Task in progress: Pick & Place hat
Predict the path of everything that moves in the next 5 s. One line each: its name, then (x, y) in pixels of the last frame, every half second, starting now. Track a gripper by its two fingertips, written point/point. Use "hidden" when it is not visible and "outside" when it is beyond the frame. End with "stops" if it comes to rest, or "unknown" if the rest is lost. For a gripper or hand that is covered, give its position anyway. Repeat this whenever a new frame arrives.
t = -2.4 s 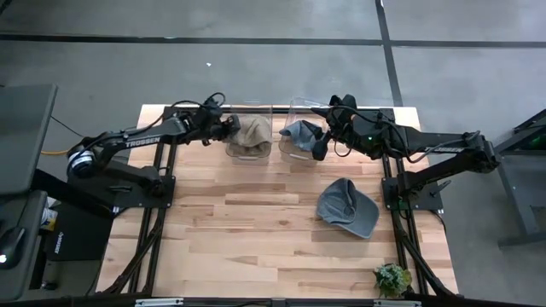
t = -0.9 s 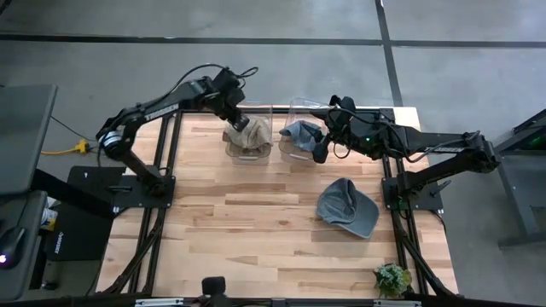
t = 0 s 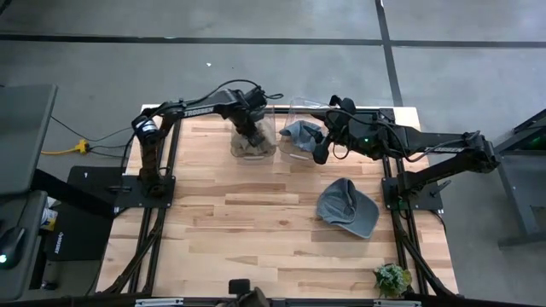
robot's left gripper: (252, 136)/(252, 136) (249, 132)/(249, 132) (246, 128)/(246, 128) (266, 135)/(266, 135) (265, 137)/(265, 137) (270, 161)/(270, 161) (267, 182)/(267, 182) (266, 193)/(266, 193) (265, 200)/(265, 200) (263, 204)/(263, 204) (263, 204)/(263, 204)
robot's right gripper: (303, 127)/(310, 116) (303, 127)/(311, 116) (307, 126)/(315, 116) (320, 134)/(328, 126) (330, 151)/(336, 144) (346, 164)/(351, 157) (350, 187)/(352, 179) (349, 207)/(351, 198) (346, 223)/(347, 212) (341, 234)/(344, 220) (335, 228)/(339, 213)

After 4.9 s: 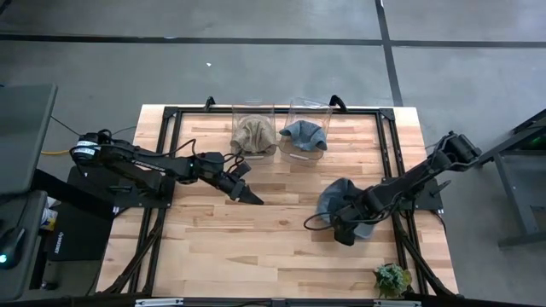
blue-gray baseball cap: (346, 208) (346, 207) (344, 204) (331, 200) (324, 174) (323, 149) (314, 146) (309, 146) (303, 145) (297, 143) (293, 142)
robot's left gripper: (263, 204)/(263, 204) (263, 204)/(263, 204) (263, 204)/(263, 204) (263, 204)/(263, 204) (268, 192)/(268, 192) (271, 171)/(271, 171) (276, 154)/(276, 147) (273, 145)/(274, 137) (277, 145)/(279, 137) (285, 141)/(287, 134) (284, 144)/(287, 140)
robot's right gripper: (337, 228)/(341, 213) (336, 228)/(340, 214) (333, 223)/(334, 217) (326, 218)/(326, 218) (320, 193)/(320, 192) (315, 169)/(316, 168) (309, 166)/(309, 165) (302, 165)/(302, 165) (292, 163)/(292, 162) stops

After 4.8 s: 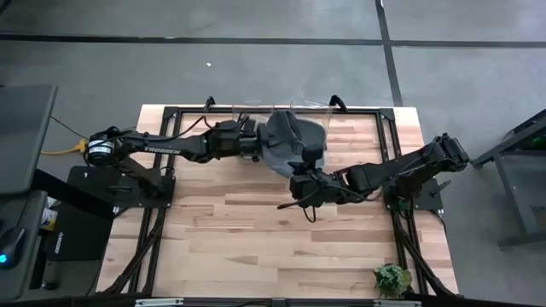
blue-gray baseball cap: (293, 142) (293, 142) (293, 144) (291, 147) (288, 153) (276, 153) (270, 148) (268, 145) stops
robot's left gripper: (284, 144)/(287, 138) (285, 142)/(285, 142) (285, 143)/(285, 143) (285, 144)/(285, 144) (287, 151)/(287, 151) (274, 147)/(274, 147) (268, 141)/(268, 141) (266, 136)/(266, 136) stops
robot's right gripper: (289, 165)/(289, 164) (289, 165)/(289, 164) (288, 167)/(288, 165) (285, 176)/(287, 163) (302, 165)/(309, 151) (309, 154)/(317, 139) (303, 154)/(309, 141) (292, 154)/(298, 139) (275, 152)/(278, 136) (271, 143)/(273, 128) (271, 137)/(273, 122)

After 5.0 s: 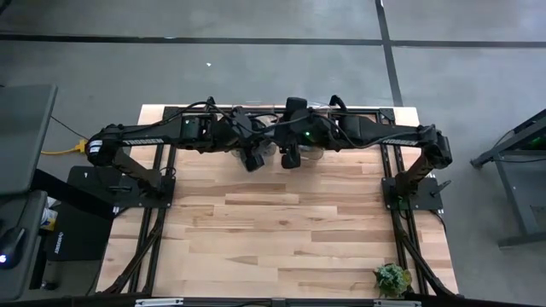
blue-gray baseball cap: (265, 143) (263, 144) (263, 147) (267, 147) (281, 138) (296, 129) (307, 124) (310, 121) (305, 119) (302, 119) (299, 121)
robot's left gripper: (266, 136)/(266, 136) (266, 136)/(266, 136) (267, 139)/(267, 139) (264, 133)/(268, 142) (257, 124)/(265, 136) (228, 133)/(236, 140) (221, 141)/(227, 145) (229, 140)/(235, 144) (232, 142)/(238, 145) stops
robot's right gripper: (271, 137)/(273, 122) (270, 136)/(270, 126) (270, 132)/(270, 132) (273, 127)/(273, 127) (281, 114)/(281, 114) (305, 101)/(305, 101) (324, 105)/(324, 105) (326, 99)/(326, 99) (318, 97)/(318, 97) (313, 97)/(313, 97) (311, 105)/(311, 105)

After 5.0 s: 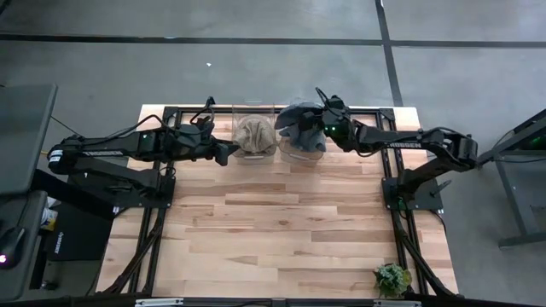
robot's right gripper: (311, 105)/(311, 105) (319, 113)/(319, 113) (318, 110)/(318, 110) (314, 108)/(314, 108) (314, 121)/(314, 121) (317, 113)/(317, 113) (311, 128)/(311, 128) (311, 131)/(313, 126) (307, 136)/(311, 127) (295, 109)/(296, 109) (273, 109)/(273, 109)

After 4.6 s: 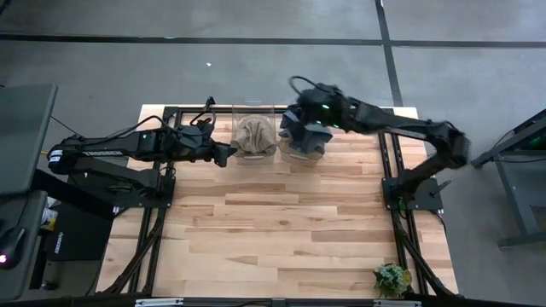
robot's right gripper: (289, 108)/(289, 107) (272, 111)/(272, 111) (281, 124)/(281, 123) (288, 131)/(288, 131) (281, 129)/(281, 129) (284, 120)/(284, 120) (294, 134)/(294, 134) (291, 139)/(291, 139) (293, 127)/(293, 127) (317, 122)/(317, 122) (339, 139)/(339, 139)

